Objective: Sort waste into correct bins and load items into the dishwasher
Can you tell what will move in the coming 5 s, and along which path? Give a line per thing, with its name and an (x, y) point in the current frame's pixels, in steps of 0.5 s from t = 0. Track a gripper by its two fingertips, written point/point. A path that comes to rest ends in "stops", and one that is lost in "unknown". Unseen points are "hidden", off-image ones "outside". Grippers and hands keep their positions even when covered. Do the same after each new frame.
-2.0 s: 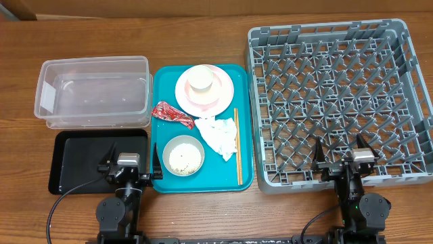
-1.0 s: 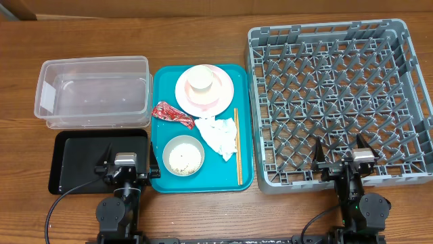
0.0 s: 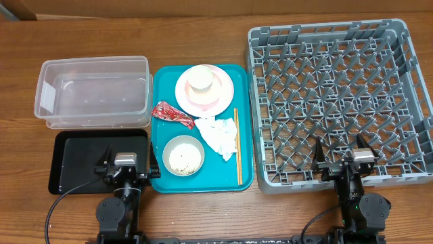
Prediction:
robot's left gripper: (112, 144)/(150, 143) (112, 144)/(150, 143) (118, 142)/(155, 144) (135, 139)/(168, 145) (130, 137)/(164, 148) (135, 111)/(170, 110) (147, 108)/(176, 101) (175, 115)/(175, 115) (200, 128)/(212, 126) (211, 133)/(226, 130) (212, 136)/(231, 132)

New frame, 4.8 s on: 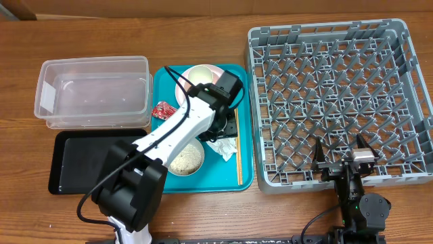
crumpled white napkin: (218, 136) (218, 136) (218, 136) (218, 136) (220, 138) (223, 137) (196, 100) (114, 97) (104, 101) (95, 104) (92, 104)
robot's left gripper: (213, 136)/(230, 133) (211, 131)/(233, 126) (213, 136)/(235, 129) (212, 135)/(232, 129) (215, 137)/(226, 133) (220, 133)/(220, 133) (182, 85)/(182, 85) (103, 84)/(103, 84) (89, 99)/(90, 97) (81, 103)/(103, 86) (139, 101)/(139, 101)

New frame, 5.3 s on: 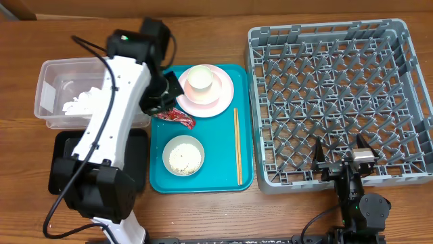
red wrapper: (173, 115) (173, 115) (173, 115) (173, 115) (173, 115) (173, 115) (173, 115) (175, 116) (178, 118) (180, 121) (180, 124)
robot's left gripper: (169, 110)/(171, 109) (165, 126)/(177, 116) (167, 124)/(178, 113) (169, 124)/(179, 112) (168, 120)/(176, 111) (170, 120)/(180, 111) (172, 118)/(183, 109) (172, 121)/(183, 112) (172, 123)/(183, 114) (172, 128)/(182, 120) (177, 123)/(177, 123)

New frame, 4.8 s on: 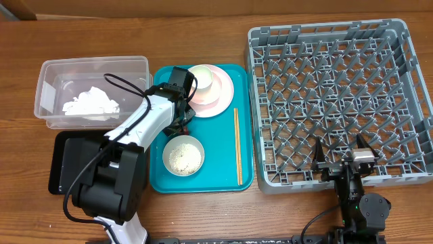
red wrapper: (180, 123) (180, 125) (169, 102) (139, 97) (118, 98) hidden hidden (122, 93) stops
robot's left gripper: (175, 125)/(179, 121) (177, 120)/(177, 120) (168, 92)/(168, 92) (126, 90)/(126, 90) (110, 90)/(113, 86) (129, 92)/(129, 92) (176, 107)/(176, 107) (207, 139)/(207, 139) (204, 146)/(213, 147) (203, 147)/(210, 147) (202, 155)/(209, 155)

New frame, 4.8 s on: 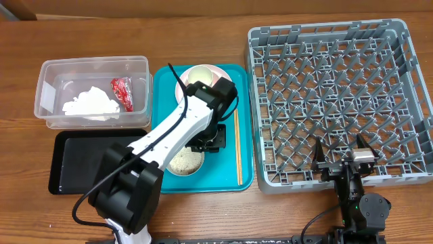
grey bowl: (183, 155) (183, 155) (183, 155) (183, 156) (182, 157) (180, 153) (164, 147) (133, 145) (112, 141) (102, 138) (93, 137)
white rice: (184, 159) (184, 159) (184, 159) (184, 159) (183, 159) (182, 156) (164, 151) (132, 149) (110, 146) (102, 150) (97, 158)
robot's left gripper: (202, 152)/(210, 152) (201, 159)/(207, 159) (202, 158)/(206, 158) (203, 159)/(205, 159) (203, 160)/(203, 160) (203, 155)/(203, 155) (185, 146)/(185, 146) (146, 137)/(146, 137) (113, 127)/(113, 127) (109, 128)/(109, 128) (92, 131)/(92, 131)

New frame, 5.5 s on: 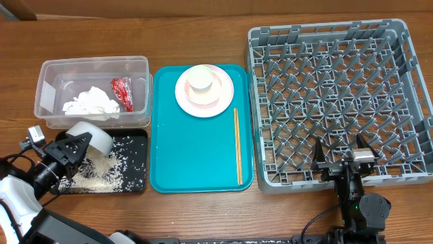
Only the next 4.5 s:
grey bowl: (90, 139) (87, 133) (84, 127) (84, 125) (94, 134) (118, 143) (142, 135) (176, 139) (177, 144) (177, 146)
robot's left gripper: (89, 134)/(89, 134) (85, 129)/(85, 129) (82, 125)/(82, 125) (79, 123)/(79, 123) (85, 128)/(85, 128) (115, 136)/(115, 136) (151, 126)/(151, 126) (197, 136)/(197, 136) (197, 143)/(197, 143) (198, 146)/(198, 146)

